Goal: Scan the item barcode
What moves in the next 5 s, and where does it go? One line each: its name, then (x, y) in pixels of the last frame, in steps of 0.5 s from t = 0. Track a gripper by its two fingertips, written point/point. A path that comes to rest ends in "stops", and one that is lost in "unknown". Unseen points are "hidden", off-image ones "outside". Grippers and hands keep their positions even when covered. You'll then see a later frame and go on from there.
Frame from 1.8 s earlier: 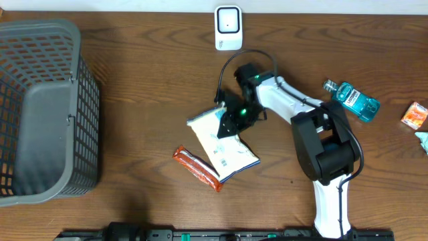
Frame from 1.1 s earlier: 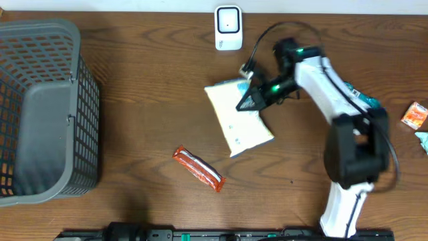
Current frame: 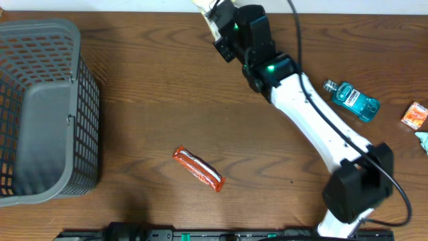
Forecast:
pale yellow snack bag with blue edges: (221, 17) (227, 10) (215, 24) (214, 32) (236, 31) (331, 34) (397, 87) (411, 98) stops
robot's right gripper: (222, 20)/(222, 20) (216, 2)/(216, 2) (210, 30)/(210, 30) (209, 40)/(209, 40) (224, 36)/(224, 36) (361, 7)/(361, 7) (403, 69)/(412, 69) (398, 33)/outside (244, 60)/(266, 53) (189, 148)/(211, 129) (192, 180)/(206, 154)

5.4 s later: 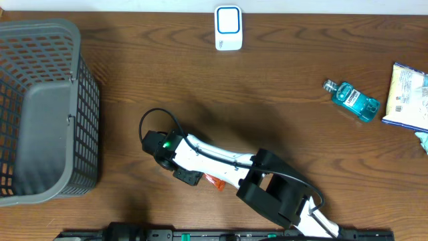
red wrapped snack bar: (199, 169) (203, 162) (216, 148) (233, 115) (231, 104) (227, 102) (227, 102) (228, 102) (231, 104) (240, 110) (241, 113)
robot's right gripper: (200, 170)/(200, 170) (205, 176)/(205, 176) (212, 149)/(212, 149) (234, 110)/(234, 110) (210, 95)/(235, 111) (225, 97)/(239, 108) (220, 98)/(242, 112) (217, 107)/(238, 117) (227, 108)/(227, 108) (236, 113)/(241, 111) (229, 112)/(244, 104)

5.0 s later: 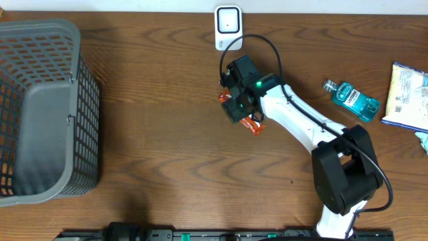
robot's right gripper: (229, 112)/(244, 104) (236, 102)/(236, 102) (235, 102)/(235, 102) (231, 98)/(231, 98) (230, 103)/(236, 102) (223, 119)/(251, 107) (231, 130)/(255, 116) (233, 117)/(262, 114) (237, 122)/(260, 143) (243, 104)/(257, 129) (237, 114)/(254, 133)

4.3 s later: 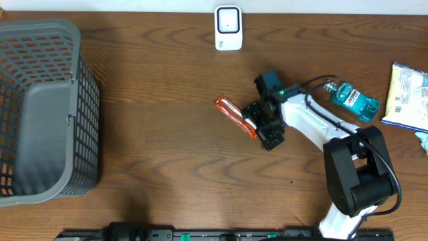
red wrapped snack bar: (237, 116) (236, 115) (234, 114) (231, 111) (228, 116) (227, 119) (228, 117) (231, 101) (237, 54) (241, 21) (230, 7)
robot's right gripper: (246, 118)/(262, 144) (238, 109)/(256, 131) (238, 117)/(255, 133) (239, 116)/(254, 128) (242, 116)/(243, 117) (243, 112)/(244, 111) (249, 106)/(250, 105) (252, 93)/(253, 93) (257, 38)/(257, 38) (242, 11)/(243, 10) (232, 3)/(232, 2)

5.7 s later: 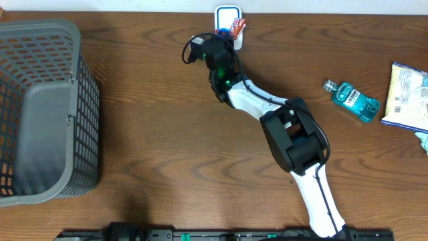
red wrapped snack bar: (233, 28) (230, 20) (246, 31) hidden hidden (368, 72) stops
robot's right gripper: (225, 32)/(225, 31) (222, 26)/(222, 25) (247, 28)/(247, 27) (356, 8)/(357, 7) (387, 47)/(399, 48) (388, 33)/(424, 48) (382, 45)/(423, 60) (370, 90)/(413, 106) (358, 104)/(404, 110) (328, 122)/(369, 120) (314, 134)/(350, 135)

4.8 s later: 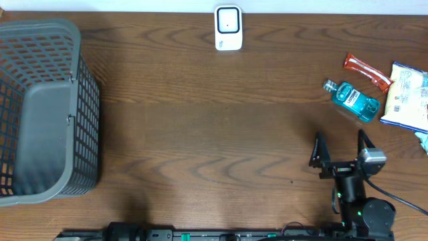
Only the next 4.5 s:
robot's left gripper: (63, 234)/(115, 232) (63, 234)/(115, 232) (63, 234)/(115, 232) (65, 228)/(116, 228) (84, 157)/(131, 159) (118, 140)/(155, 145) (124, 140)/(159, 145) (121, 135)/(157, 140) stops
robot's right gripper: (320, 132)/(358, 130) (313, 135)/(348, 137) stops

